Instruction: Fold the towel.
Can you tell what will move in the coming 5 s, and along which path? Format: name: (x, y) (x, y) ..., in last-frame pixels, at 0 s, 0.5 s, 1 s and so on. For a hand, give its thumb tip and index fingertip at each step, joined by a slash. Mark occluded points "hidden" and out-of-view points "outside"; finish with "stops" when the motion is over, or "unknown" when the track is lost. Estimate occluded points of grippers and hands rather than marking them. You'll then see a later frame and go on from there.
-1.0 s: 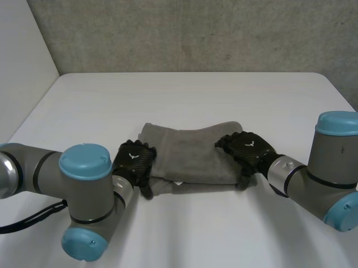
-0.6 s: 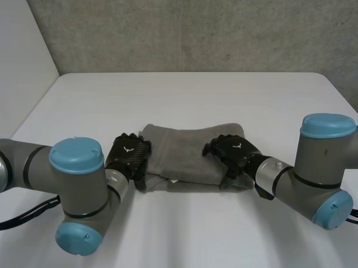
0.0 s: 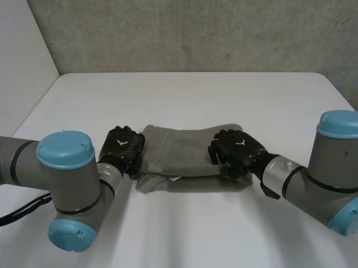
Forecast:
gray towel: (195, 159) (195, 159) (195, 159) (194, 162) (199, 164) (200, 164) (208, 166) (208, 171) (193, 175) (192, 178) (190, 182)
left robot hand: (134, 178)/(142, 140) (138, 184)/(147, 142) (140, 176)/(148, 129) (138, 176)/(147, 131) (138, 180)/(148, 135) (139, 183)/(149, 137) (137, 181)/(147, 135) (132, 174)/(140, 128) (133, 174)/(139, 127) (148, 187)/(152, 141) (163, 200)/(166, 156)
right robot hand: (225, 174)/(215, 163) (251, 194)/(226, 155) (226, 186)/(208, 147) (232, 170)/(222, 153) (248, 183)/(233, 161) (259, 191)/(247, 170) (271, 177)/(262, 166) (239, 177)/(226, 165) (173, 193)/(154, 173) (190, 194)/(171, 162) (206, 195)/(188, 151)

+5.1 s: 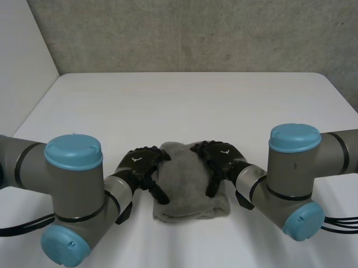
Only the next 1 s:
left robot hand: (166, 202)/(169, 159) (145, 153)/(145, 103) (128, 114)/(126, 59)
right robot hand: (210, 195)/(191, 149) (237, 142)/(225, 84) (258, 99)/(251, 31)

